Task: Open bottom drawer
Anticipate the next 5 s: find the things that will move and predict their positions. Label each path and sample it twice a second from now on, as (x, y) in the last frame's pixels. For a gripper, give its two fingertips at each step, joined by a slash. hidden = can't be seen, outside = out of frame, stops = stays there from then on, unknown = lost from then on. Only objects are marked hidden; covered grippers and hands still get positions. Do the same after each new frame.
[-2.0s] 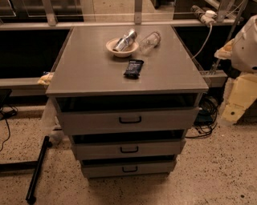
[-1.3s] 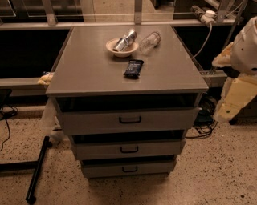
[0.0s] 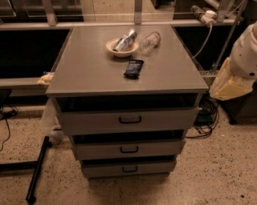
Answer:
robot gripper with yellow fingers: (210, 91)/(211, 96) (199, 118)/(201, 123) (185, 154)/(187, 159) (172, 190)/(174, 195) (169, 200)/(171, 203) (167, 199)/(169, 201) (166, 187)/(167, 192) (160, 184)/(161, 188) (159, 185)/(161, 189) (159, 183)/(160, 191) (158, 174)/(159, 192)

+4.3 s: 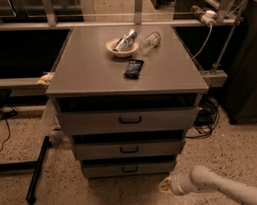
robot gripper with yellow fingers: (159, 186)/(160, 190) (158, 177)/(160, 192) (158, 168)/(159, 193) (157, 161)/(158, 194) (155, 157)/(156, 191) (155, 156)/(154, 189) (153, 156)/(155, 191) (153, 156)/(155, 191) (154, 156)/(155, 190) stops

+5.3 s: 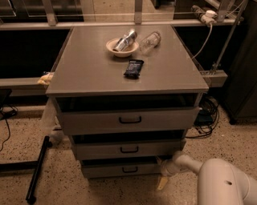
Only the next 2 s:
grey drawer with black handle: (129, 168) (129, 170) (129, 174) (129, 177) (130, 179)
robot gripper with yellow fingers: (156, 157)/(158, 190) (158, 162)/(162, 194) (160, 167)/(164, 200) (161, 172)/(167, 203) (162, 175)/(169, 203)

